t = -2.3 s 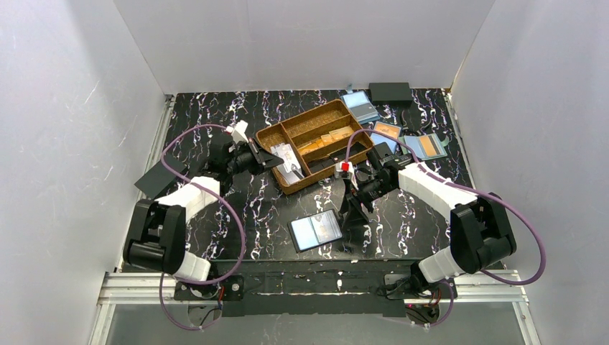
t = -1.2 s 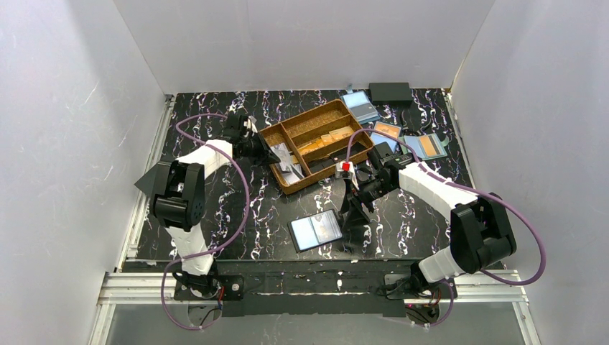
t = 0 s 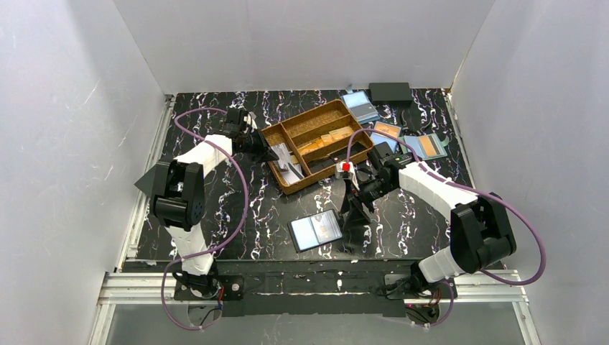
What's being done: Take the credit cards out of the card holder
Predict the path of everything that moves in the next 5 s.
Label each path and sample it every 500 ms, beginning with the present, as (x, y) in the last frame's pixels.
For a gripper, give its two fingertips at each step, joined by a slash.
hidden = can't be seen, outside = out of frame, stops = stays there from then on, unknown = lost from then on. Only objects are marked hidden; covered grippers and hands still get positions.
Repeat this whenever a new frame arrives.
robot's left gripper: (277, 158)/(277, 158) (265, 148)/(271, 146) (235, 156)/(255, 149) (246, 160)/(264, 153) (243, 164)/(260, 155) (252, 185)/(271, 178) (263, 207)/(282, 204) (282, 227)/(299, 225) (294, 232)/(305, 230) (290, 232)/(306, 231) (308, 230)/(322, 229)
robot's right gripper: (343, 228)/(341, 212) (350, 224)/(349, 207) (362, 206)/(364, 188) (373, 202)/(372, 183) (365, 193)/(365, 171) (361, 194)/(360, 171) (362, 209)/(359, 184) (356, 226)/(352, 203) (354, 227)/(353, 214) (366, 213)/(369, 202) (343, 209)/(346, 206)

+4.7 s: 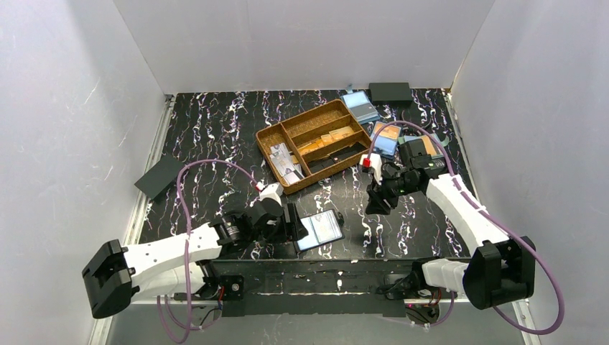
robot's left gripper: (291, 233)/(307, 232) (309, 230)/(323, 229) (315, 232)/(324, 232) (314, 233)/(318, 233) (316, 235)/(317, 234) (316, 235)/(316, 235) (317, 235)/(317, 235) (315, 236)/(315, 236) (313, 237)/(313, 237) (315, 233)/(316, 233) (317, 233)/(318, 233)
robot's right gripper: (365, 212)/(368, 201) (341, 211)/(345, 208) (327, 212)/(332, 212) (325, 219)/(330, 220) (325, 222)/(331, 222) (324, 221)/(331, 221) (319, 228)/(324, 228) (323, 225)/(329, 224) stops

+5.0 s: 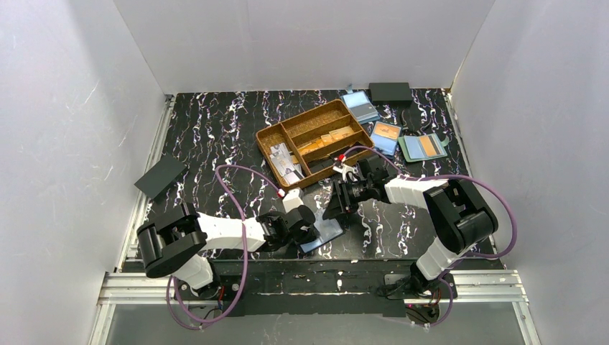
robot's left gripper: (318, 233)/(318, 233) (318, 233)/(319, 233) (317, 233)/(317, 233) (314, 233)/(319, 231) (311, 229)/(321, 225) (313, 224)/(324, 216) (315, 224)/(326, 212) (312, 226)/(321, 216) (311, 227)/(318, 219) (311, 227)/(319, 217) (307, 229)/(314, 221)
robot's right gripper: (322, 217)/(327, 217) (323, 223)/(326, 223) (325, 232)/(327, 232) (327, 232)/(327, 232) (327, 230)/(327, 230) (326, 230)/(328, 229) (324, 231)/(327, 230) (323, 232)/(326, 230) (322, 231)/(325, 229) (323, 231)/(326, 229) (328, 229)/(328, 229)

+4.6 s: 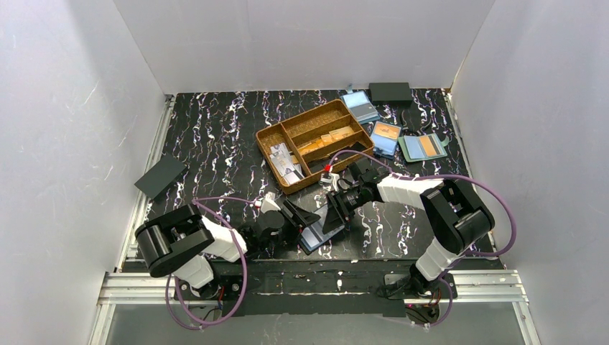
black card holder with clear sleeves: (318, 229) (318, 228) (318, 227) (320, 227) (330, 226) (337, 226) (336, 228) (336, 230) stops
robot's left gripper: (311, 227)/(319, 218) (309, 228)/(316, 220) (304, 231)/(307, 227) (306, 230)/(306, 230) (321, 228)/(321, 228) (328, 226)/(328, 226) (328, 225)/(328, 225) (330, 227)/(330, 227) stops
robot's right gripper: (322, 231)/(326, 229) (327, 229)/(328, 229) (329, 227)/(329, 227) (331, 225)/(331, 225) (341, 216)/(343, 207) (345, 227)/(341, 215) (346, 234)/(341, 221) (345, 234)/(340, 221) (344, 233)/(339, 223) (342, 231)/(340, 226) (341, 228)/(341, 228)

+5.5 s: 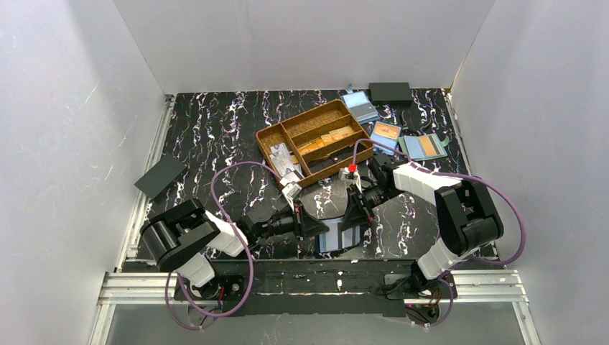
pale silver credit card: (335, 235) (333, 235) (336, 232) (345, 220) (357, 189) (358, 187) (355, 193) (351, 201) (340, 208) (316, 205) (290, 198)
robot's left gripper: (329, 228)/(329, 228) (321, 231)/(321, 231) (309, 233)/(310, 233) (284, 203)/(297, 207) (292, 212)/(298, 202) (331, 210)/(337, 187) (344, 204)/(346, 187) (355, 195)/(355, 195) (334, 203)/(334, 203) (307, 197)/(307, 197) (285, 183)/(285, 183)
robot's right gripper: (341, 228)/(341, 228) (340, 229)/(340, 229) (344, 227)/(344, 227) (355, 213)/(355, 213) (366, 183)/(366, 183) (366, 189)/(366, 189) (363, 198)/(363, 198) (363, 211)/(361, 202) (364, 231)/(362, 199) (356, 224)/(356, 200) (364, 213)/(369, 190)

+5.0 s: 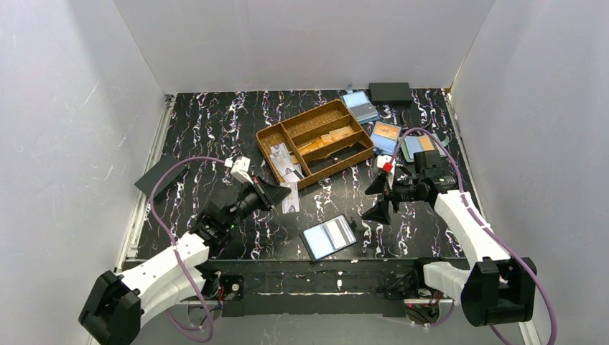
pale silver credit card: (290, 198) (286, 178) (288, 164) stops
robot's left gripper: (290, 188)/(290, 188) (283, 167)/(283, 167) (287, 152)/(287, 152) (284, 154)/(289, 150) (247, 141)/(267, 133) (271, 194)/(283, 191) (292, 226)/(309, 226) (300, 239)/(320, 240) (305, 241)/(327, 242) (309, 244)/(332, 245) (315, 245)/(337, 245)

